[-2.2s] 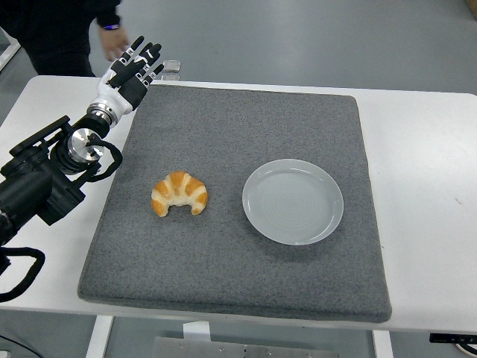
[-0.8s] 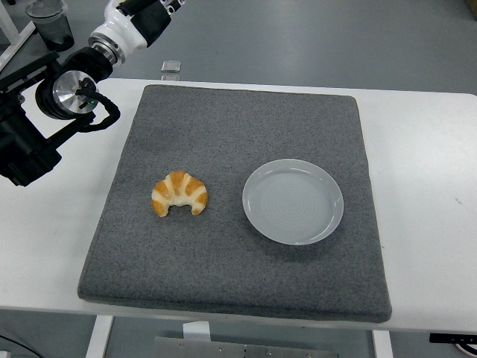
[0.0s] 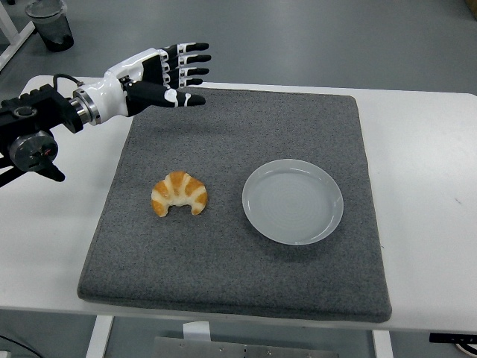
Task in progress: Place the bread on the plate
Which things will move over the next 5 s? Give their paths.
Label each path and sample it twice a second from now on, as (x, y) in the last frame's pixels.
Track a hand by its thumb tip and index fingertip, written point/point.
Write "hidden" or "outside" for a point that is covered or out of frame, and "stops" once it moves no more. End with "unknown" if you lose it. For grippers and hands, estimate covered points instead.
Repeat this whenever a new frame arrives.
croissant bread: (180, 192) (180, 192) (180, 192) (180, 192) (180, 192) (180, 192) (180, 192) (181, 191) (180, 190) (180, 186) (182, 169)
black and white robot hand: (204, 101)/(208, 46) (182, 169)/(200, 111) (179, 193)/(204, 139) (188, 202)/(213, 154) (191, 208)/(217, 163) (192, 207)/(222, 164) (194, 206)/(223, 167) (195, 204)/(221, 173) (194, 202)/(218, 178) (194, 195)/(212, 184) (196, 177)/(213, 170)

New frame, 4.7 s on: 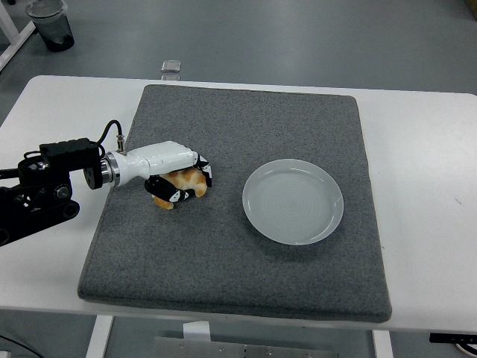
croissant bread: (180, 184) (184, 161) (189, 127) (211, 91) (253, 98) (279, 133) (287, 171) (280, 193) (278, 200) stops
black and white robot hand: (194, 192)/(209, 186) (198, 169)/(214, 162) (204, 135)/(222, 128) (229, 102)/(248, 95) (270, 110)/(292, 107) (293, 147)/(313, 147) (299, 183)/(318, 185) (291, 203)/(309, 206) (289, 212)/(305, 214) (289, 213)/(305, 215) (290, 215)/(328, 203)

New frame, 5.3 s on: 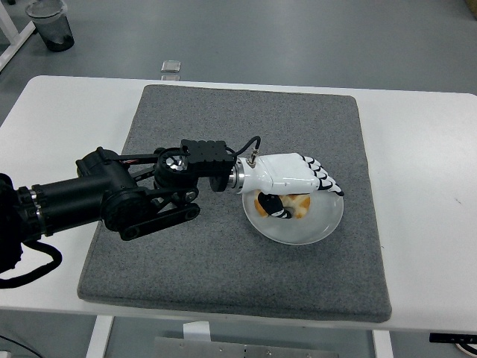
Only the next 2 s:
black and white robot hand: (291, 216)/(343, 195) (318, 161)/(353, 109) (303, 67)/(303, 19) (236, 17)/(218, 0) (183, 25)/(169, 19)

